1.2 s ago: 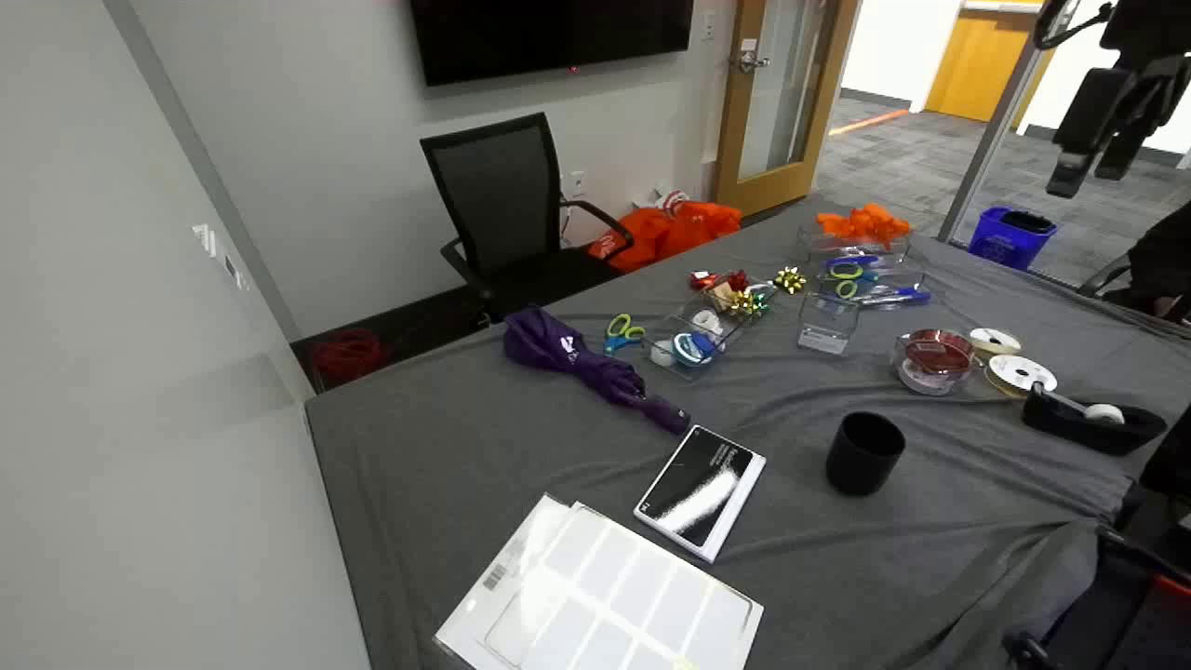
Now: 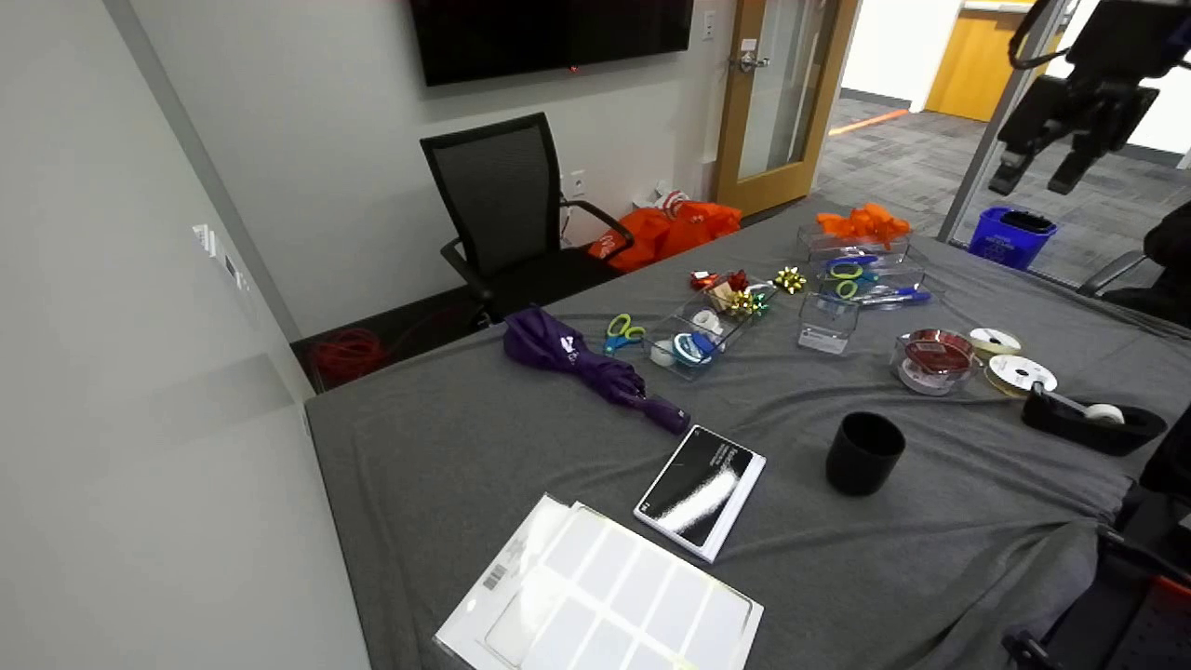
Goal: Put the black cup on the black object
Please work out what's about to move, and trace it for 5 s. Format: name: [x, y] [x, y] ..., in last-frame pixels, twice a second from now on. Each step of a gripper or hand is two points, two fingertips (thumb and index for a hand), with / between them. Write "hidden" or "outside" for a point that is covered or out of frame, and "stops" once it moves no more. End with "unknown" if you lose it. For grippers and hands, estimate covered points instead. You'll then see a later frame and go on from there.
black cup: [863, 454] [863, 454] [863, 454] [863, 454] [863, 454] [863, 454] [863, 454] [863, 454] [863, 454] [874, 447] [815, 410]
robot gripper: [999, 190]/[1057, 190] [958, 246]/[1027, 257] [919, 296]/[997, 317] [893, 313]/[965, 339] [871, 366]/[940, 394] [855, 404]/[924, 431] [850, 419]/[910, 441] [849, 427]/[896, 445] [869, 435]/[876, 439] [878, 429]/[885, 432] [826, 395]/[834, 399]
human hand: outside outside outside [1176, 231]/[1158, 244] [1181, 248]/[1163, 261] [1185, 267]/[1167, 277] outside outside outside outside outside

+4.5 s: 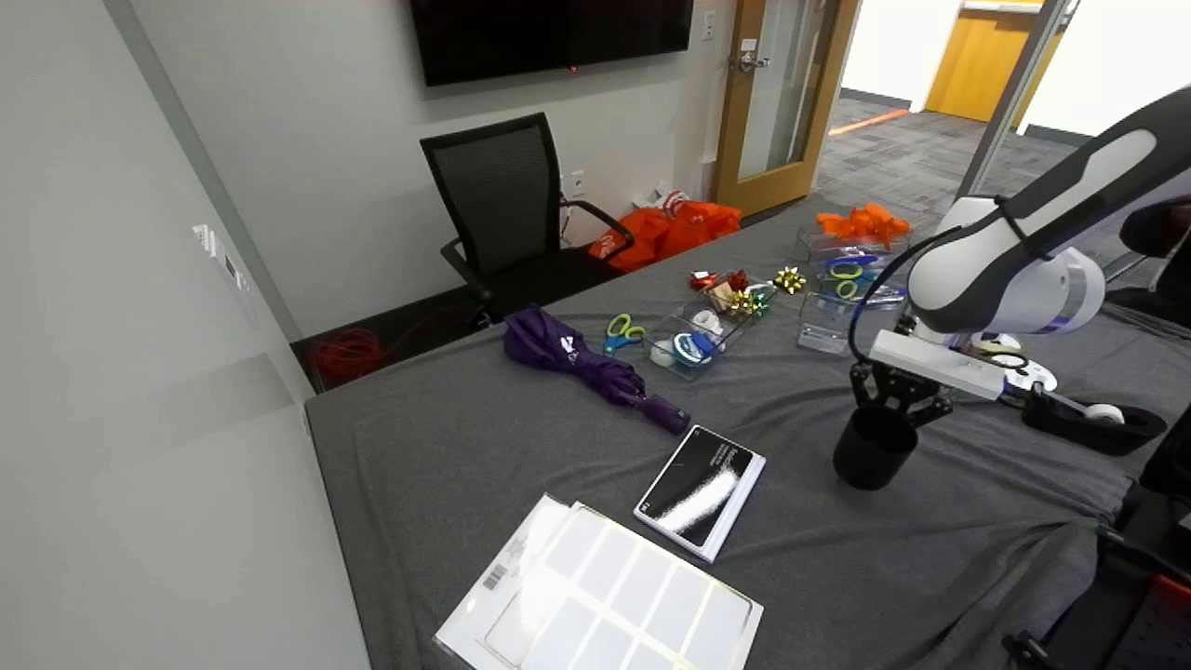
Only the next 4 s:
black cup: [875, 447] [811, 408] [752, 375] [728, 389] [731, 418] [728, 425] [720, 442] stops
robot gripper: [878, 428]/[886, 432] [823, 392]/[830, 397] [770, 362]/[778, 368] [747, 378]/[754, 384] [748, 407]/[755, 412] [744, 414]/[752, 419] [737, 431]/[745, 437] [734, 421]/[760, 442] [733, 400]/[783, 441]
human hand: outside outside [1089, 220]/[1072, 234] [1117, 225]/[1096, 239] [1159, 203]/[1137, 214] [1156, 201]/[1134, 212] [1159, 210]/[1138, 220] [1169, 208]/[1148, 218] outside

